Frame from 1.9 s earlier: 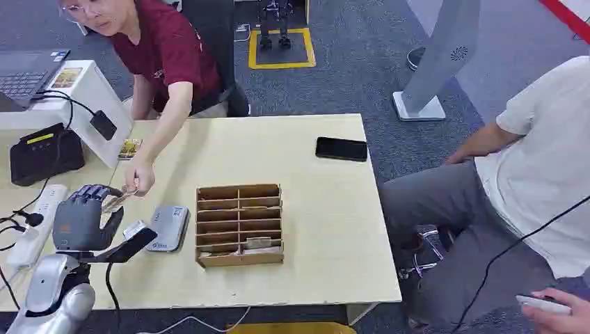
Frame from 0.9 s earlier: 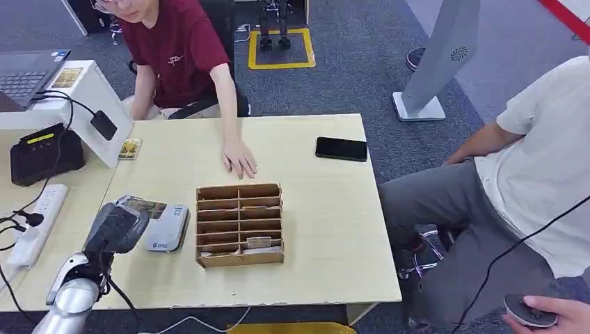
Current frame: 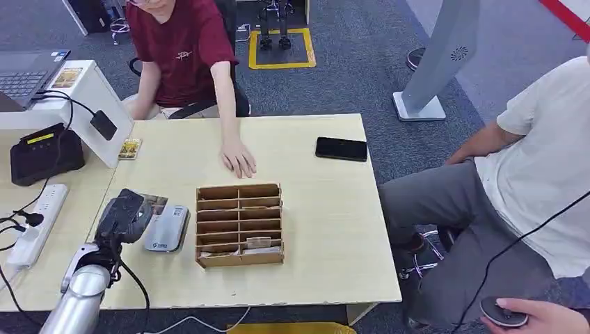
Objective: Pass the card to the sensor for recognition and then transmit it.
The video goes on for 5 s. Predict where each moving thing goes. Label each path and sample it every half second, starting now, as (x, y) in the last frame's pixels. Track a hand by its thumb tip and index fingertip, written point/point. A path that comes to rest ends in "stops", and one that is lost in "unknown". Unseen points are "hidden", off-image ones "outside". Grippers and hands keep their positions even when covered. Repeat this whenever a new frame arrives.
beige picture card: (149, 203) (153, 210) (158, 217) (158, 218) (152, 215) (158, 216) (163, 217) (120, 130) (102, 90) (145, 95) (153, 94)
round white handheld device: (504, 313) (495, 316) (486, 320) (478, 323) (474, 323) (499, 298) (525, 273) (514, 217) (479, 203) (472, 206) (471, 209)
robot hand: (150, 208)/(143, 197) (155, 214)/(145, 203) (160, 220)/(147, 209) (160, 221)/(147, 209) (153, 220)/(142, 208) (160, 219)/(148, 209) (166, 218)/(154, 210) (126, 132)/(112, 126) (106, 98)/(93, 90) (141, 100)/(135, 90) (155, 112)/(139, 74)
woman's right-side hand: (230, 169)/(240, 177) (192, 125)/(195, 129) (155, 82)/(151, 80) (107, 64)/(103, 55) (94, 60)/(88, 53) (108, 68)/(103, 62) (123, 77)/(118, 72) (160, 110)/(156, 117) (130, 79)/(145, 93) (148, 81)/(152, 98) (163, 86)/(161, 98)
woman's left-side hand: outside outside (147, 103)/(149, 113) (175, 64)/(172, 76) (166, 73)/(163, 81) (168, 85)/(170, 92) (171, 97)/(177, 102) (155, 109)/(149, 117) (155, 109)/(150, 116) (157, 110)/(151, 116) outside
man's hand: (498, 302)/(481, 318) (488, 305)/(475, 323) (478, 309)/(468, 328) (471, 313)/(462, 330) (466, 315)/(459, 331) (498, 289)/(475, 303) (530, 263)/(492, 275) (517, 203)/(490, 221) (483, 193)/(465, 200) (479, 197)/(456, 204) (477, 201)/(452, 208)

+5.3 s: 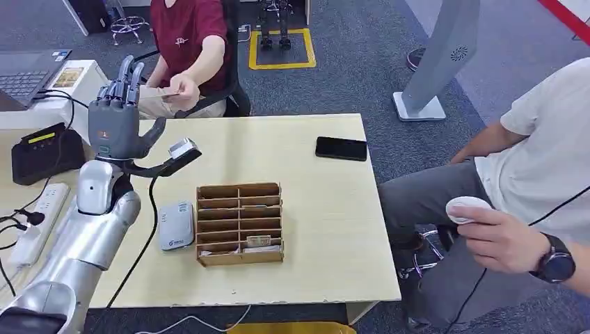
beige picture card: (159, 93) hidden hidden hidden hidden hidden (132, 152) (132, 152) (132, 152) (133, 152) (136, 150)
round white handheld device: (470, 210) (564, 209) hidden hidden (582, 218) (569, 230) (562, 232) (559, 229) (557, 226) (555, 224) (549, 222)
robot hand: (163, 120)/(141, 64) (173, 137)/(158, 79) (182, 200)/(183, 137) (169, 251)/(175, 185) (177, 264)/(188, 204) (189, 267)/(202, 213) (186, 272)/(203, 218) (184, 274)/(203, 221) (184, 275)/(202, 223) (186, 288)/(209, 237) (188, 295)/(215, 244)
woman's right-side hand: (172, 89)/(167, 98) (141, 111)/(138, 120) (120, 142)/(117, 152) (125, 141)/(119, 156) (124, 143)/(118, 158) (124, 142)/(118, 159) (124, 140)/(120, 159) (124, 141)/(122, 159) (124, 144)/(122, 160) (124, 143)/(123, 158) (145, 152)/(148, 164)
woman's left-side hand: outside outside outside outside outside (145, 94)/(135, 101) outside outside outside outside (174, 115)/(167, 122)
man's hand: (476, 203)/(450, 210) (566, 201)/(534, 206) outside outside (584, 211)/(558, 216) (574, 222)/(543, 228) (566, 225)/(536, 230) (563, 222)/(534, 226) (562, 219)/(534, 223) (560, 217)/(533, 222) (554, 215)/(526, 220)

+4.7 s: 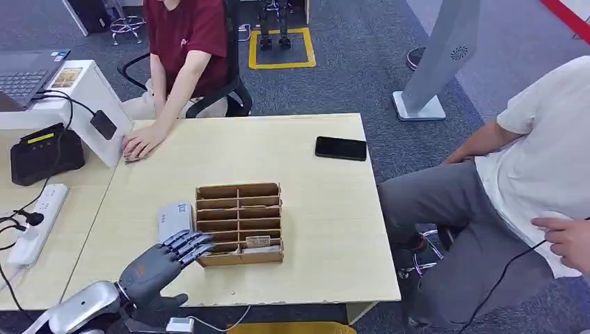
yellow picture card: (218, 250) (218, 250) (218, 250) (218, 250) (218, 250) (218, 250) (218, 250) (218, 250) (195, 208) (166, 156) (138, 105)
round white handheld device: (554, 223) (546, 221) (540, 223) (533, 225) (529, 227) (526, 229) (527, 230) (528, 231) hidden hidden hidden
robot hand: (187, 297)/(214, 245) (189, 293)/(216, 243) (198, 290)/(222, 240) (207, 286)/(229, 236) (211, 284)/(232, 234) (212, 283)/(232, 233) (214, 278)/(230, 238) (216, 273)/(227, 245) (193, 224)/(199, 200) (164, 164)/(165, 142) (134, 104)/(131, 84)
woman's right-side hand: (124, 142)/(124, 156) (159, 158)/(165, 169) (177, 172)/(183, 181) (194, 185)/(200, 193) (201, 191)/(207, 198) stops
man's hand: (559, 217)/(532, 221) (551, 213)/(522, 219) (546, 215)/(516, 221) (540, 218)/(511, 223) (536, 220)/(507, 225) (533, 221)/(504, 227) (534, 223)/(505, 229) (535, 226)/(507, 232) outside outside outside

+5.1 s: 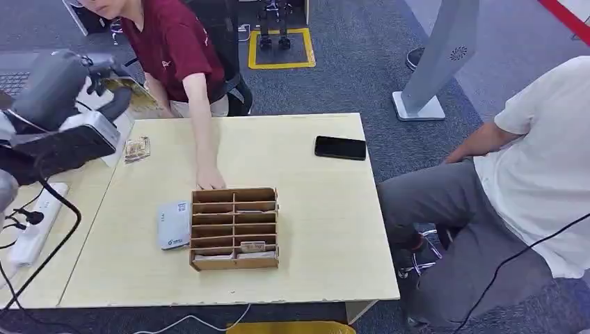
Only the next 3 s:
beige picture card: (137, 149) (137, 149) (137, 149) (137, 149) (136, 150) (127, 154) (121, 155)
yellow picture card: (132, 94) (115, 79) (97, 63) (109, 70) hidden (125, 147) (122, 150)
round white handheld device: hidden hidden (488, 242) (510, 257) (551, 290) hidden hidden
robot hand: (128, 92)/(124, 73) (114, 78)/(110, 60) (100, 64)/(95, 48) (124, 83)/(114, 51) (133, 121)/(112, 58) (83, 193)/(53, 151) (33, 222)/(7, 225)
woman's right-side hand: (198, 188)/(207, 194) (155, 132)/(158, 138) (112, 77)/(108, 83) (132, 89)/(127, 98) (149, 120)/(145, 135) (126, 136)/(126, 152) (120, 136)/(120, 149)
woman's left-side hand: outside outside (178, 115)/(171, 121) (174, 122)/(165, 128) (167, 137)/(155, 141) outside outside
man's hand: outside outside (502, 231)/(470, 249) (523, 244)/(492, 263) (562, 274)/(536, 295) outside outside

